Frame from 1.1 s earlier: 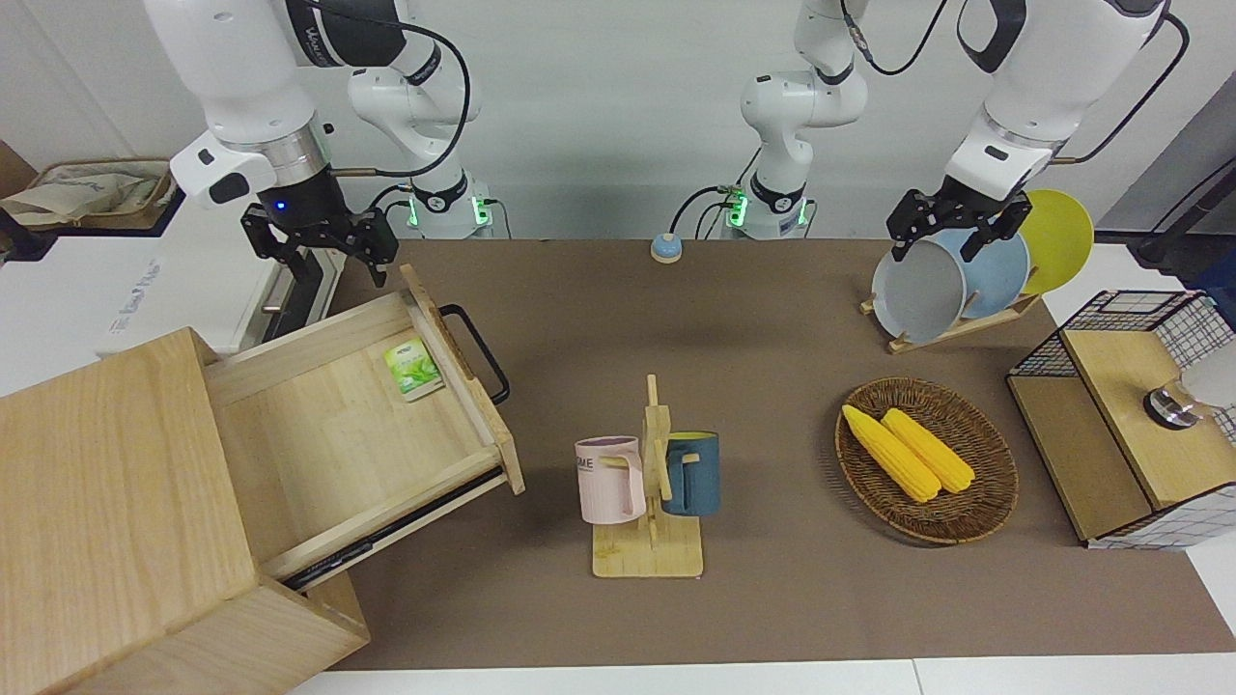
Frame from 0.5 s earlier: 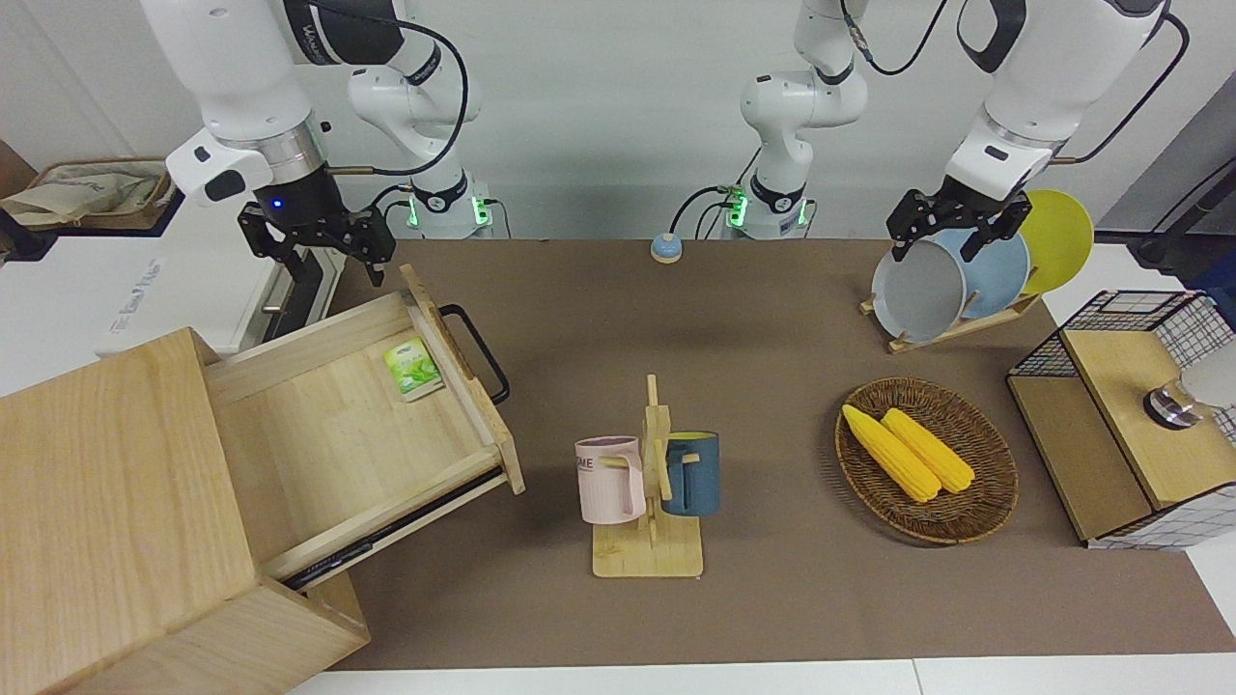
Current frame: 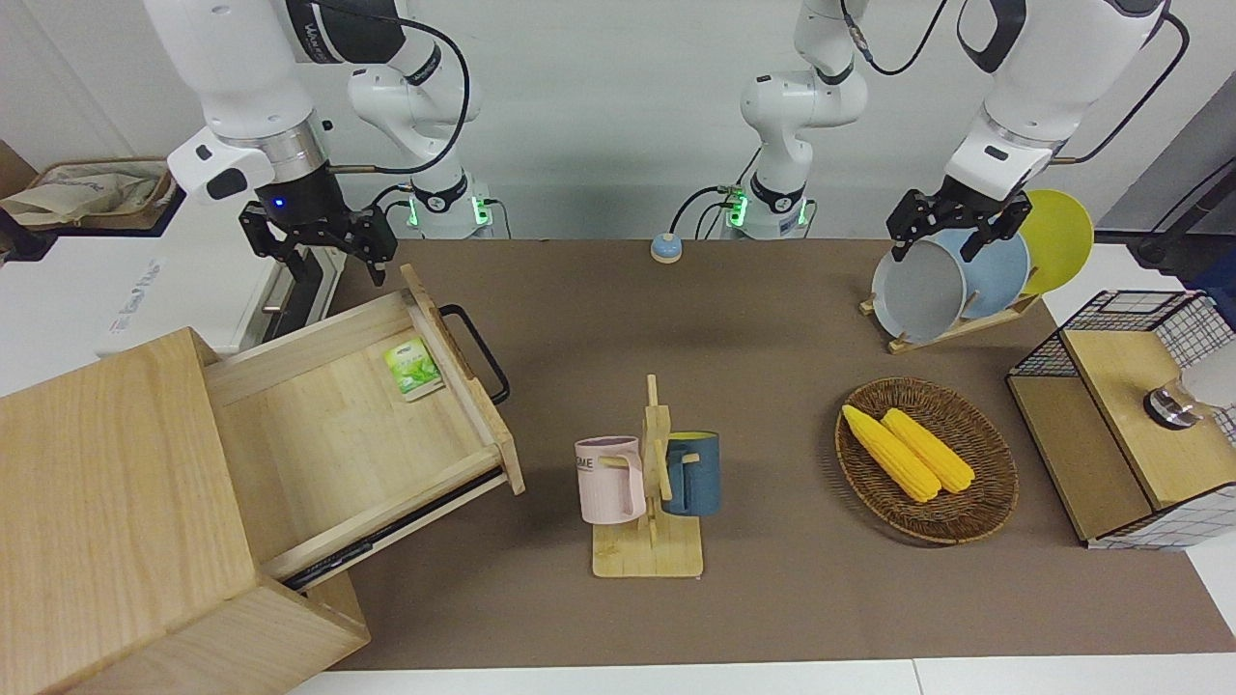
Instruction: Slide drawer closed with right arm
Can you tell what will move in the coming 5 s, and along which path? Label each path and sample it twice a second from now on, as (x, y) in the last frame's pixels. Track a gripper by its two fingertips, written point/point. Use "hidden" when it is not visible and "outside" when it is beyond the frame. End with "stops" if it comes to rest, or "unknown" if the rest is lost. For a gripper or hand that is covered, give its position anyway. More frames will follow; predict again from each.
wooden drawer with black handle: (352, 429) (352, 429) (352, 429) (352, 429) (352, 429) (352, 429) (352, 429) (352, 429) (352, 429) (350, 429) (325, 440)
small green packet: (413, 369) (413, 369) (413, 369) (413, 369) (413, 369) (413, 369) (413, 369) (413, 369) (413, 369) (412, 369) (387, 380)
robot's right gripper: (306, 277)/(378, 280) (324, 281)/(368, 283) (347, 282)/(347, 282) (338, 254)/(339, 254) (428, 235)/(429, 235) (515, 248)/(516, 249) (552, 284)/(553, 284) (560, 320)/(560, 320) (543, 351)/(544, 351) (523, 371)/(524, 371) (482, 383)/(482, 384)

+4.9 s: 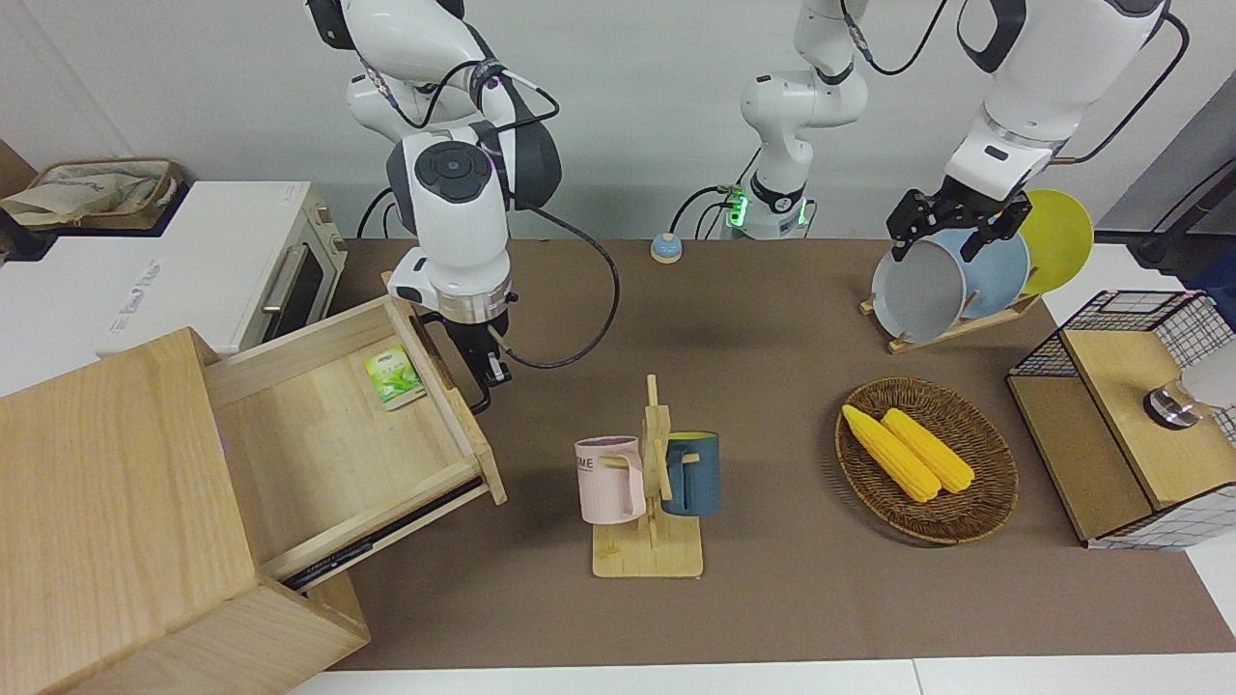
wooden drawer with black handle: (332, 436) (281, 462) (225, 488) (182, 508) (146, 526) (139, 529) stops
small green packet: (394, 376) (343, 400) (288, 424) (261, 436) hidden hidden hidden hidden hidden hidden hidden
robot's right gripper: (486, 382)/(487, 383) (441, 403)/(441, 404) (389, 431)/(389, 431) (349, 450)/(350, 451) (320, 460)/(320, 460) (318, 460)/(318, 461) (318, 461)/(319, 461) (390, 441)/(390, 441) (419, 363)/(420, 364) (408, 296)/(409, 296) (397, 287)/(430, 284)

